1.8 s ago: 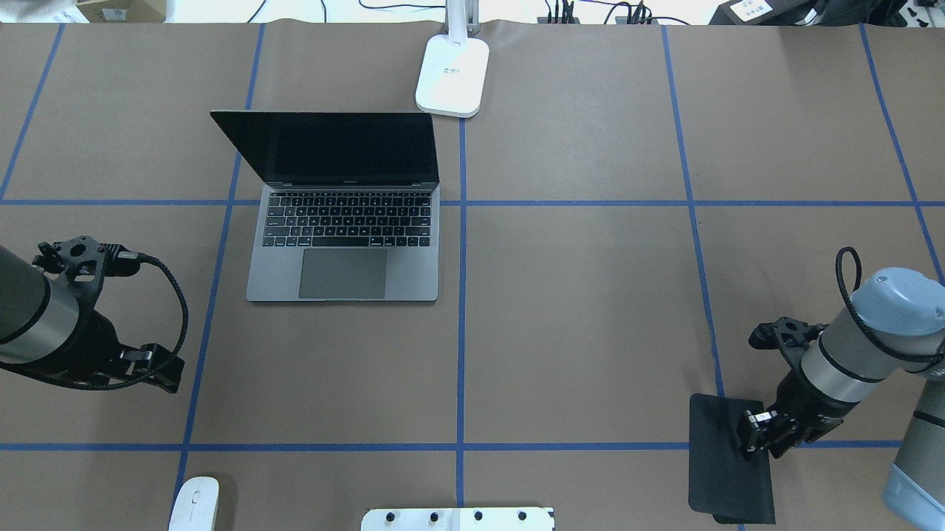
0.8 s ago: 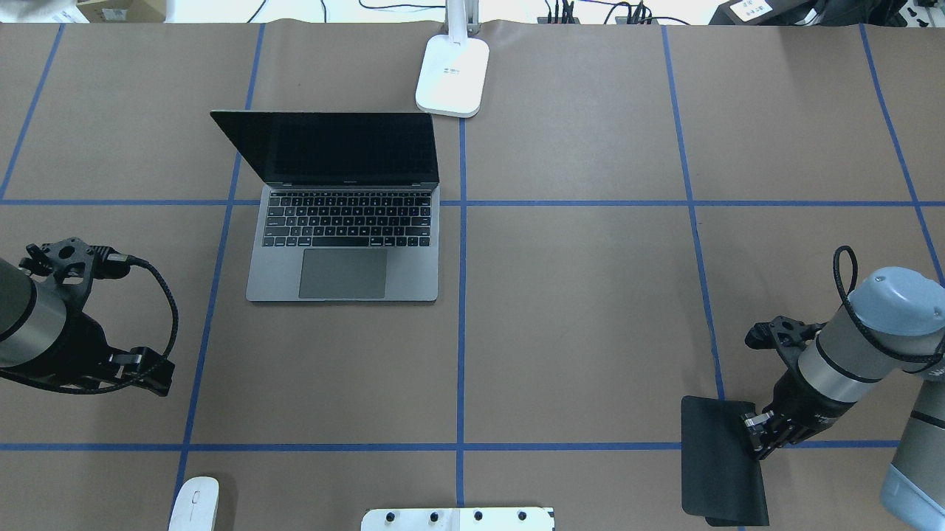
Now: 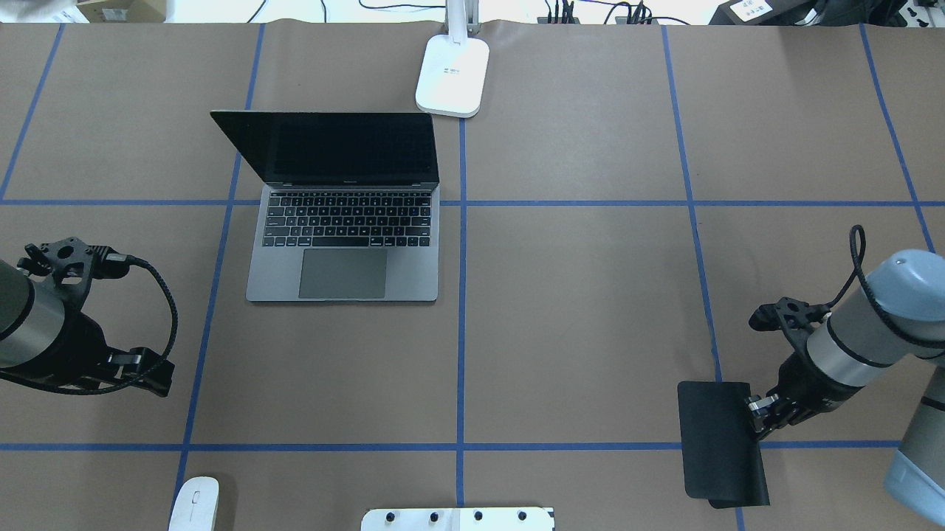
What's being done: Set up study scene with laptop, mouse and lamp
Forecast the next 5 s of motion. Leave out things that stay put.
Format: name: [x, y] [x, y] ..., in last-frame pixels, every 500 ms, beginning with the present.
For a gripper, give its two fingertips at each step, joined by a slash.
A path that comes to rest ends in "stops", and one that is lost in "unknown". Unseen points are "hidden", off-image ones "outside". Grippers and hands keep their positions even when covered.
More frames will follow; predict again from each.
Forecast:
black mouse pad: [722, 444] [718, 404] [700, 349] [649, 280] [596, 238] [568, 213] [555, 188] [551, 172] [551, 185] [544, 221] [539, 246]
robot's left gripper: [95, 387]/[161, 390] [84, 392]/[152, 395] [105, 409]/[174, 402] [111, 439]/[180, 428] [113, 468]/[184, 458] [121, 484]/[190, 475] [133, 486]/[199, 479] [136, 500]/[202, 495] [137, 502]/[203, 498] [140, 514]/[205, 511] [154, 516]/[217, 514]
robot's right gripper: [749, 419]/[752, 419] [742, 386]/[744, 386] [714, 335]/[716, 335] [665, 273]/[667, 273] [607, 224]/[609, 223] [568, 191]/[570, 190] [561, 156]/[563, 156] [556, 146]/[559, 146] [554, 148]/[574, 143] [534, 146]/[595, 129] [543, 144]/[607, 120]

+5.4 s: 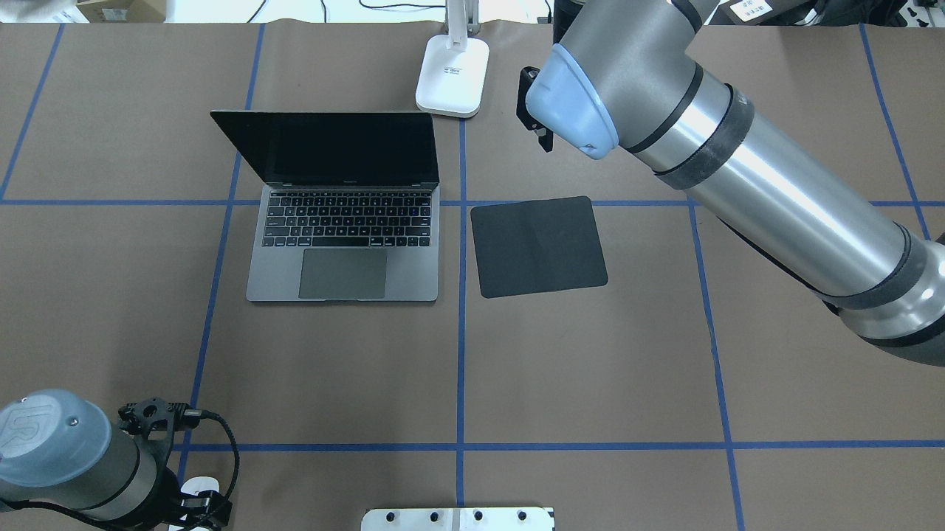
white computer mouse: [193, 509] [193, 509] [193, 509] [193, 509] [194, 509] [195, 509] [196, 510] [196, 508] [195, 497] [196, 483] [222, 443]
robot's left gripper: [154, 526]/[217, 525] [151, 528]/[213, 529] [153, 528]/outside outside [158, 529]/outside [162, 527]/outside [167, 526]/outside [169, 526]/outside [170, 517]/[213, 521] [169, 485]/[213, 486] [196, 447]/[239, 447]
robot's right gripper: [549, 147]/[612, 123] [550, 148]/[614, 124] [550, 147]/[613, 123] [549, 147]/[612, 123] [549, 147]/[613, 122] [550, 147]/[613, 122] [549, 146]/[613, 121] [550, 146]/[613, 120] [550, 146]/[613, 120] [559, 152]/[622, 126] [574, 162]/[637, 135]

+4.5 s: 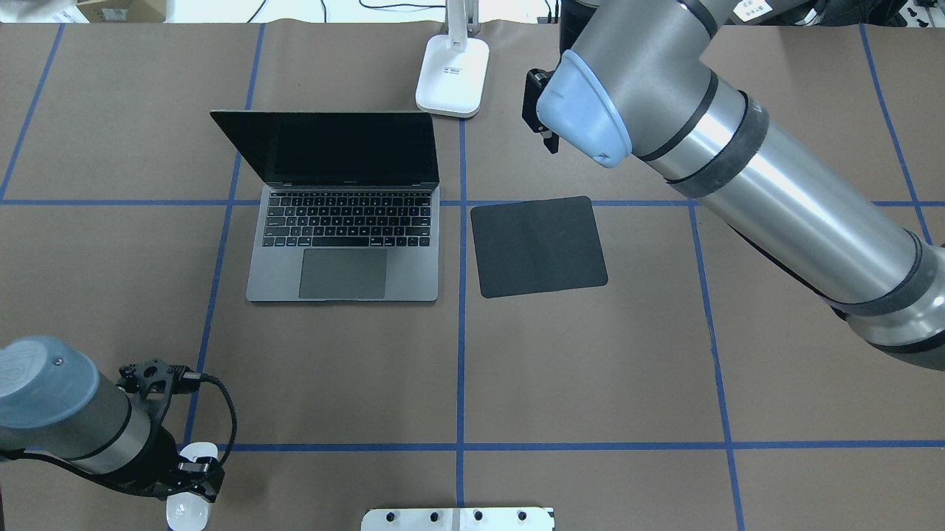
white computer mouse: [193, 487] [220, 447] [260, 404] [313, 358] [355, 317] [414, 286] [461, 266] [495, 251] [512, 239] [518, 236] [520, 237]
robot's left gripper: [169, 488]/[212, 489] [193, 450]/[236, 450] [234, 409]/[277, 408] [289, 364]/[332, 362] [338, 317]/[380, 314] [393, 292]/[434, 288] [442, 271]/[483, 267] [479, 254]/[519, 249] [495, 240]/[533, 235] stops
robot's right gripper: [557, 151]/[620, 125] [573, 161]/[636, 134] [586, 164]/[648, 138] [600, 159]/[663, 134] [603, 156]/[667, 132] [607, 154]/[671, 130] [621, 148]/[686, 125] [630, 142]/[695, 120] stops

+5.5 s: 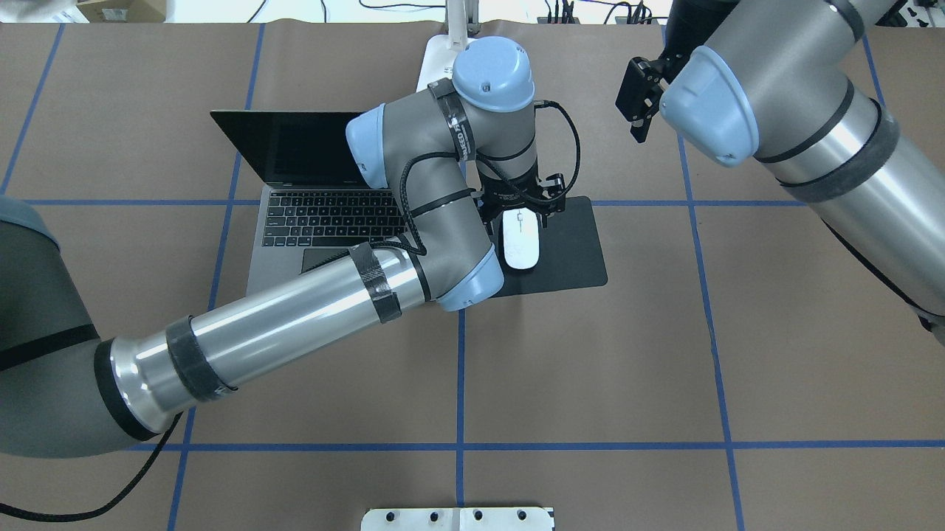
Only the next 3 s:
robot's left gripper: [490, 229]/[536, 224] [385, 240]/[448, 241] [233, 205]/[300, 216] [63, 159]/[129, 177] outside outside outside
robot's right gripper: [641, 139]/[706, 117] [683, 142]/[748, 118] [781, 132]/[845, 113] [915, 134]/outside outside outside outside

